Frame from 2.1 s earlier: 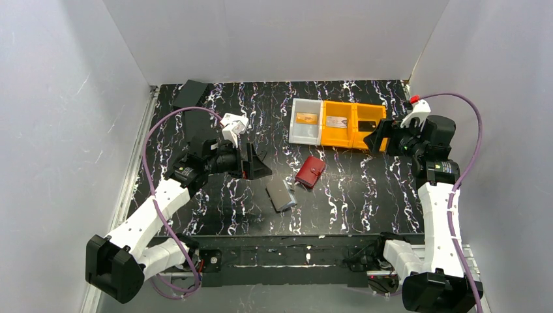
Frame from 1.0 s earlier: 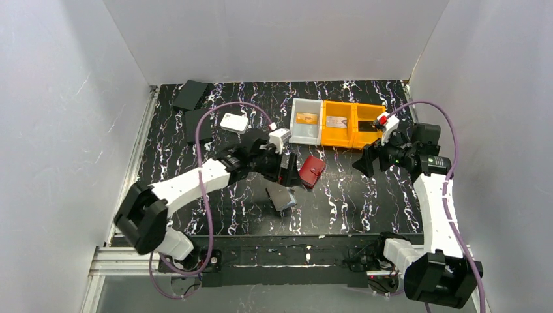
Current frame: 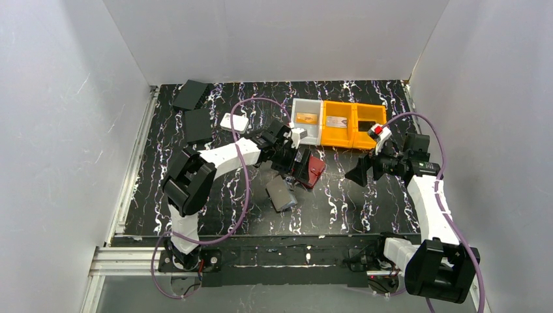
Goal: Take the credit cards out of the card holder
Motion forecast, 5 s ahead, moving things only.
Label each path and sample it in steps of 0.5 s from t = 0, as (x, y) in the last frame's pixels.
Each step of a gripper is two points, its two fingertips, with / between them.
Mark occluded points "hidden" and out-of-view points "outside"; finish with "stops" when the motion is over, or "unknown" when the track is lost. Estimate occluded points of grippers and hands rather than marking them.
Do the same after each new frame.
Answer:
robot's left gripper: (290, 174)/(309, 181) (290, 178)/(308, 182) (293, 178)/(309, 180) (298, 176)/(310, 176) (302, 176)/(312, 176) (306, 181)/(315, 180) stops
robot's right gripper: (345, 174)/(359, 162) (343, 175)/(355, 163) (338, 177)/(349, 166) (323, 177)/(334, 173) (318, 175)/(327, 173) (316, 173)/(324, 172) (317, 174)/(326, 172) (321, 171)/(326, 157) (314, 174)/(315, 163) (316, 173)/(316, 170) (321, 172)/(321, 172)

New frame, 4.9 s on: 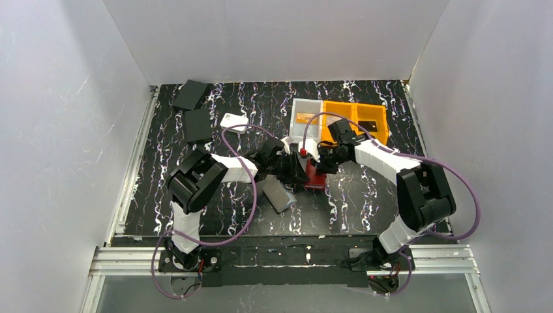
red card holder: (315, 174) (316, 173) (316, 174) (316, 174) (316, 174) hidden hidden hidden (308, 169) stops
robot's left gripper: (303, 181)/(308, 179) (302, 180)/(307, 179) (287, 170)/(304, 169) (275, 168)/(294, 167) (290, 176)/(312, 185) (303, 175)/(324, 187) (307, 174)/(326, 186) (305, 176)/(318, 184) (290, 174)/(303, 174) (289, 171)/(303, 170) (287, 156)/(303, 160)
robot's right gripper: (317, 172)/(317, 172) (327, 172)/(327, 172) (331, 178)/(335, 171) (338, 170)/(344, 162) (341, 168)/(346, 161) (343, 168)/(349, 160) (345, 167)/(352, 160) (345, 168)/(351, 161) (344, 168)/(350, 161) stops

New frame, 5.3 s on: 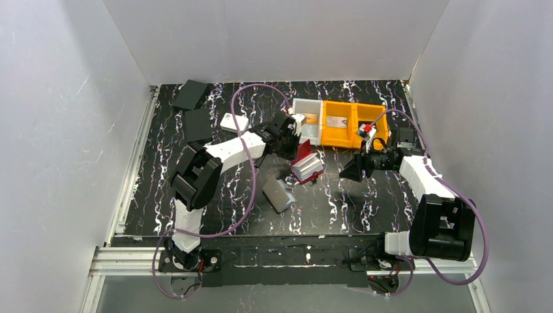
red card holder: (307, 163) (308, 178) (310, 188) (310, 188) (311, 188) (311, 188) (311, 188) (310, 188) (310, 187) (308, 182) (306, 178)
robot's left gripper: (296, 158)/(296, 158) (296, 184)/(297, 184) (295, 186)/(296, 185) (296, 186)/(296, 185) (296, 186)/(297, 185) (296, 187)/(299, 185) (285, 183)/(299, 178) (289, 187)/(303, 184) (295, 185)/(296, 185) (290, 181)/(291, 181) (295, 172)/(295, 172)
robot's right gripper: (339, 174)/(344, 167) (324, 179)/(328, 176) (318, 188)/(318, 188) (316, 196)/(316, 196) (313, 191)/(313, 191) (306, 184)/(306, 183) (305, 181)/(306, 179) (303, 183)/(304, 181) (305, 181)/(307, 179) (312, 180)/(315, 173) (315, 182)/(320, 182)

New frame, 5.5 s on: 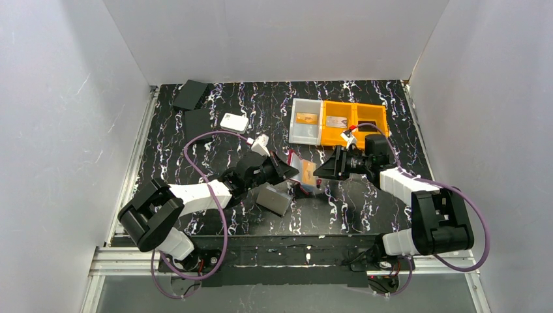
robot's left gripper: (297, 170)/(298, 170) (298, 169)/(299, 169) (298, 169)/(299, 168) (299, 171)/(299, 170) (300, 171)/(301, 171) (300, 170)/(301, 169) (289, 179)/(295, 176) (299, 164)/(309, 162) (311, 175)/(321, 173) (297, 183)/(308, 179) (301, 180)/(309, 176)

